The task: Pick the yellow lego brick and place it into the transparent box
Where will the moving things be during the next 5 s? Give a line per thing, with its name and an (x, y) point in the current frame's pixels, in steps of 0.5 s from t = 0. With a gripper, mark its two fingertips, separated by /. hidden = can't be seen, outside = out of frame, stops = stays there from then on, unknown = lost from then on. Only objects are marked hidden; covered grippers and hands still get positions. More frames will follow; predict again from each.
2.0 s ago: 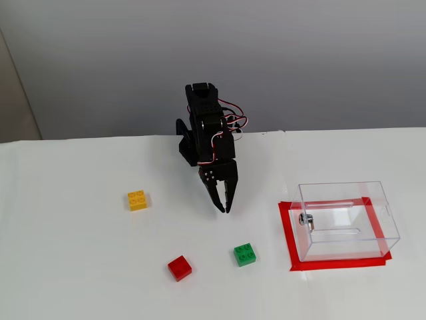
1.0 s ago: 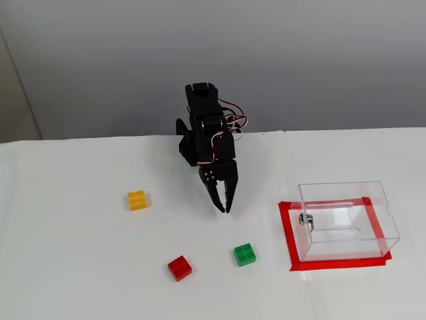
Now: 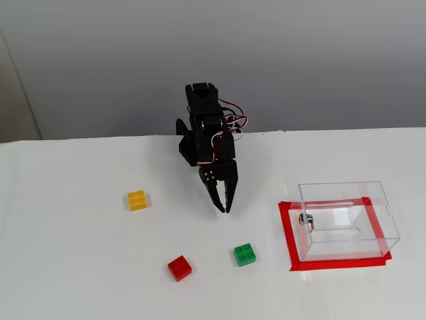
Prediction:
black robot gripper: (224, 212)/(228, 213) (224, 212)/(228, 213) (224, 212)/(228, 213) (228, 212)/(232, 212) (230, 207)/(234, 207) (215, 205)/(220, 205) (178, 201)/(182, 203) (150, 197)/(153, 199) (135, 196)/(136, 197) (126, 197)/(127, 199) (124, 196)/(127, 201)

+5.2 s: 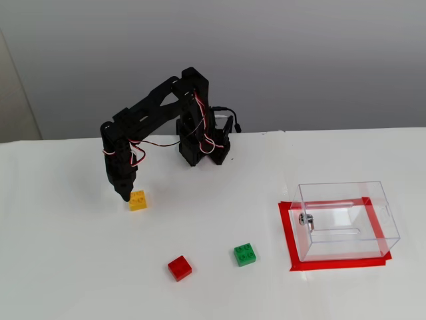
yellow lego brick: (137, 201) (137, 201) (137, 201) (138, 202) (136, 203) (130, 199) (142, 185) (193, 170) (266, 164) (325, 176) (347, 190)
black robot gripper: (124, 195)/(127, 201) (130, 196)/(134, 208) (132, 197)/(137, 210) (134, 198)/(139, 210) (134, 199)/(139, 211) (128, 194)/(135, 207) (138, 178)/(150, 191) (182, 164)/(205, 171) (254, 170)/(279, 161) (313, 183)/(333, 168) (336, 198)/(353, 181)

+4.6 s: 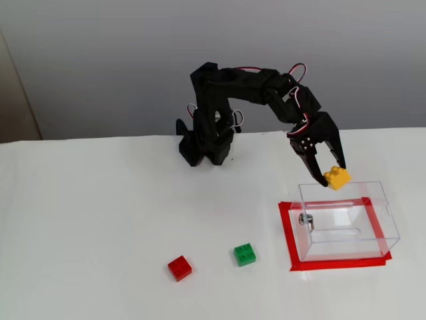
yellow lego brick: (337, 178) (350, 192) (360, 204) (358, 225) (351, 232) stops
black robot gripper: (326, 186)/(344, 169) (339, 200)/(355, 184) (350, 212)/(363, 196) (344, 217)/(363, 196) (346, 215)/(364, 196) (341, 203)/(353, 192) (294, 187)/(302, 184) (237, 188)/(242, 188) (222, 196)/(226, 197) (217, 206)/(221, 207) (214, 212)/(218, 213)

